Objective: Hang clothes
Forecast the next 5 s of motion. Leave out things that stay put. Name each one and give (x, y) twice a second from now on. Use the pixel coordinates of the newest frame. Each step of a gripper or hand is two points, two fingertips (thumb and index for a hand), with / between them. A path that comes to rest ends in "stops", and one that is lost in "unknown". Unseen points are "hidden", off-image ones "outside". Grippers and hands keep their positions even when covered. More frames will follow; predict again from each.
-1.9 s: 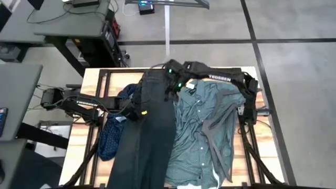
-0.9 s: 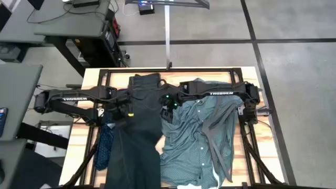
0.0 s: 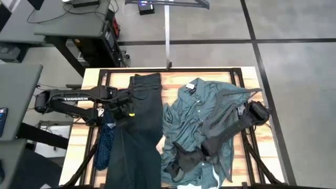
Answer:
navy dotted shirt: (121, 129) (121, 132) (122, 134) (123, 136) stops
left gripper: (124, 124)/(121, 125) (121, 123)/(118, 124) (119, 123)/(115, 124) (116, 122)/(113, 123) stops
right gripper: (172, 177)/(177, 181) (163, 177)/(167, 181) (154, 177)/(157, 181) (145, 177)/(147, 181) (141, 165)/(142, 168) (136, 152)/(138, 156) (142, 169)/(145, 175) (153, 182)/(157, 186) (146, 178)/(148, 184) (133, 171)/(135, 178) (126, 168)/(128, 172)

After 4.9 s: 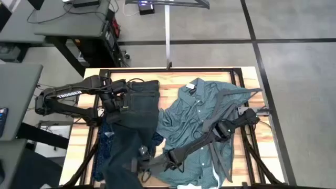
left gripper: (115, 121)/(112, 121) (115, 121)/(112, 121) (115, 121)/(112, 121) (115, 121)/(112, 121) (114, 121)/(111, 122) (116, 117)/(112, 118) (128, 97)/(121, 100) (141, 85)/(134, 89) (143, 87)/(140, 88) (142, 89)/(139, 90) (142, 90)/(139, 90)
right gripper: (123, 165)/(126, 169) (136, 180)/(138, 185) (137, 169)/(139, 177) (139, 170)/(140, 178) (151, 182)/(154, 188) (158, 159)/(166, 163) (167, 106)/(176, 109) (176, 75)/(190, 80) (180, 65)/(193, 68) stops

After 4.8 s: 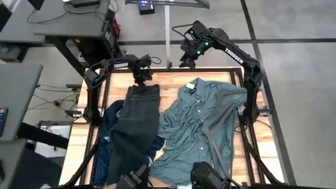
dark jeans: (134, 136) (134, 136) (136, 127) (138, 120) stops
navy dotted shirt: (123, 141) (123, 140) (125, 131) (126, 122) stops
left gripper: (142, 90)/(139, 91) (143, 89)/(140, 90) (140, 75)/(137, 76) (136, 63)/(133, 64) (136, 63)/(133, 64) (136, 63)/(133, 64) (136, 65)/(132, 66) (133, 65)/(130, 66) (131, 63)/(127, 64) stops
right gripper: (180, 67)/(193, 69) (180, 67)/(194, 69) (180, 67)/(194, 69) (172, 65)/(187, 69) (165, 91)/(177, 94) (151, 133)/(160, 136) (145, 152)/(152, 155) (144, 164)/(150, 166) (144, 173)/(149, 174) (142, 166)/(148, 167) (139, 160)/(145, 161)
hand on the left: (118, 188)/(115, 184) (117, 188)/(115, 184) (112, 184)/(110, 179) (106, 180)/(105, 172) outside outside outside outside outside outside outside

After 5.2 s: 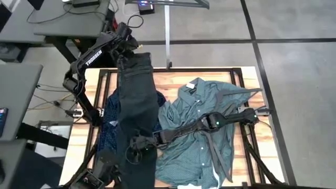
right gripper: (138, 157)/(143, 158) (140, 175)/(146, 175) (135, 160)/(141, 161) (137, 164)/(143, 165) (139, 167)/(145, 168) (141, 175)/(147, 175) (141, 177)/(147, 177) (140, 167)/(147, 168) (151, 138)/(159, 140) (159, 102)/(165, 104) (165, 72)/(174, 75)

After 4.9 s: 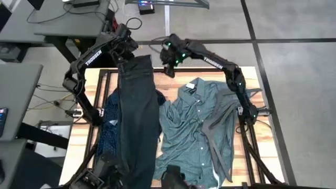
green button-up shirt: (197, 133) (197, 133) (197, 133) (197, 133) (197, 133) (197, 133) (197, 133) (196, 133) (194, 128) stops
gray hanger: (219, 138) (219, 138) (219, 138) (219, 138) (219, 138) (219, 138) (219, 138) (217, 137) (208, 132) (207, 130) (204, 124)
gray hanger: (217, 141) (217, 141) (217, 141) (217, 141) (217, 141) (217, 141) (217, 141) (216, 140) (209, 137) (209, 137) (207, 135)
left gripper: (130, 62)/(127, 64) (133, 64)/(129, 65) (137, 68)/(128, 69) (147, 76)/(138, 78) (156, 83)/(149, 87) (159, 96)/(151, 100) (159, 100)/(149, 103) stops
right gripper: (165, 74)/(173, 78) (165, 62)/(175, 66) (166, 53)/(176, 59) (184, 76)/(193, 83) (201, 100)/(210, 107) (211, 121)/(220, 123) (213, 129)/(222, 130) (214, 132)/(219, 132) (215, 130)/(219, 130) (219, 131)/(223, 131) (217, 127)/(221, 128)

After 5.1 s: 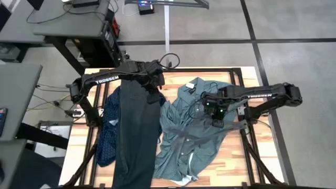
gray hanger: (204, 123) (198, 116) (190, 107) (195, 99) (204, 91) (205, 91) (201, 97) (197, 103) (195, 104) (194, 103) (194, 101)
gray hanger: (207, 134) (203, 128) (188, 124) (191, 116) (199, 107) (201, 104) (200, 105) stops
left gripper: (158, 100)/(149, 103) (158, 100)/(149, 103) (158, 100)/(149, 103) (158, 100)/(149, 103) (158, 100)/(149, 103) (156, 97)/(146, 100) (151, 90)/(143, 94) (147, 84)/(139, 89) (142, 73)/(135, 78) (134, 62)/(128, 68) (131, 67)/(124, 72)
right gripper: (216, 126)/(220, 127) (212, 120)/(216, 121) (204, 114)/(208, 116) (210, 108)/(214, 110) (220, 101)/(224, 103) (221, 101)/(224, 103) (216, 105)/(219, 107) (211, 110)/(215, 112) (207, 110)/(211, 112) (206, 109)/(210, 110) (205, 107)/(209, 109)

